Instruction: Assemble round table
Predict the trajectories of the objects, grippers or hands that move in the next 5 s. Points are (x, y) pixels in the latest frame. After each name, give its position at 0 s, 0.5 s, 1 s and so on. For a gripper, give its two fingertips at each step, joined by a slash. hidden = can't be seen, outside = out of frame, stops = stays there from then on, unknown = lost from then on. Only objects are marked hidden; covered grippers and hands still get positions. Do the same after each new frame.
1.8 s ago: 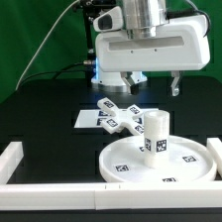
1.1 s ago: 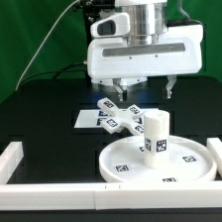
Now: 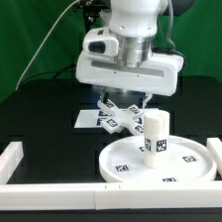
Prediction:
white cross-shaped table base: (123, 117) (123, 117) (123, 117) (123, 118) (123, 118) (123, 118) (123, 118) (123, 117) (128, 109) (134, 94) (138, 86)
gripper: (108, 103)/(138, 107) (111, 106)/(140, 111) (110, 110)/(139, 113) (114, 113)/(143, 117) (114, 114)/(144, 118) (111, 115)/(140, 119) (109, 118)/(138, 122) (114, 120)/(134, 122) (117, 115)/(138, 117) (127, 87)/(150, 86) (127, 86)/(150, 85)

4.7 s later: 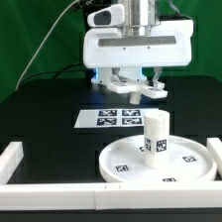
white cross-shaped table base: (137, 89) (138, 83) (142, 77) (150, 75) (153, 80) (155, 85) (159, 96) (156, 104) (154, 107) (151, 108) (150, 109)
white cylindrical table leg: (157, 139) (157, 139) (157, 139) (157, 139) (157, 139) (157, 139) (157, 139) (155, 138) (154, 139) (150, 140) (149, 140)
white round tabletop: (158, 162) (158, 162) (158, 162) (158, 162) (158, 162) (158, 162) (158, 162) (156, 161) (155, 162) (151, 162) (150, 163)
gripper: (126, 90)/(149, 90) (124, 79)/(150, 77) (125, 81)/(151, 79) (148, 69)/(175, 65) (147, 71)/(175, 68) (143, 85)/(171, 83) (146, 99)/(174, 97) (143, 107)/(170, 106) (142, 109)/(169, 108) (137, 111)/(163, 112) (142, 111)/(158, 114)

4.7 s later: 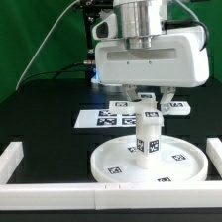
gripper: (139, 111)/(160, 113) (143, 110)/(157, 114) (152, 110)/(151, 115) (152, 105)/(154, 111) (149, 96)/(166, 98) (137, 92)/(169, 89) (135, 97)/(175, 96) (134, 100)/(175, 98) (129, 105)/(169, 104) (133, 107)/(173, 105) (133, 110)/(171, 109)

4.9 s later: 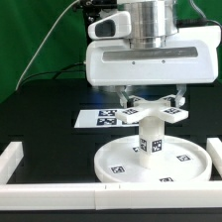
white cross-shaped table base: (152, 109) (155, 109) (157, 110) (158, 110) (158, 110) (158, 110) (158, 110) (158, 110) (158, 110) (157, 109) (156, 110)
white cylindrical table leg: (152, 140) (154, 140) (157, 140) stops
white round tabletop: (153, 163) (155, 163) (158, 162) stops
gripper: (133, 110)/(171, 109) (140, 109)/(165, 110) (149, 108)/(164, 113) (153, 107)/(161, 114) (151, 93)/(172, 99) (141, 96)/(178, 96) (136, 98)/(177, 93) (137, 100)/(176, 94) (137, 109)/(176, 104) (137, 113)/(174, 109) (142, 112)/(169, 110)

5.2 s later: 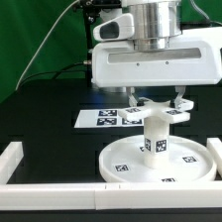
gripper: (144, 112)/(170, 111) (147, 111)/(167, 113) (152, 110)/(162, 114) (148, 105)/(164, 111) (139, 98)/(173, 98) (138, 99)/(177, 96) (135, 103)/(171, 98) (139, 106)/(178, 101) (140, 111)/(178, 107) (144, 113)/(170, 110) (145, 111)/(171, 111)

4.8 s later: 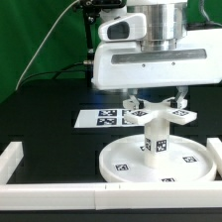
gripper: (144, 112)/(171, 111) (148, 110)/(169, 114) (150, 109)/(164, 114) (148, 98)/(174, 103) (142, 100)/(181, 99) (138, 103)/(177, 99) (138, 107)/(175, 101) (137, 111)/(174, 107) (143, 109)/(169, 108) (146, 107)/(169, 110) (148, 107)/(167, 111)

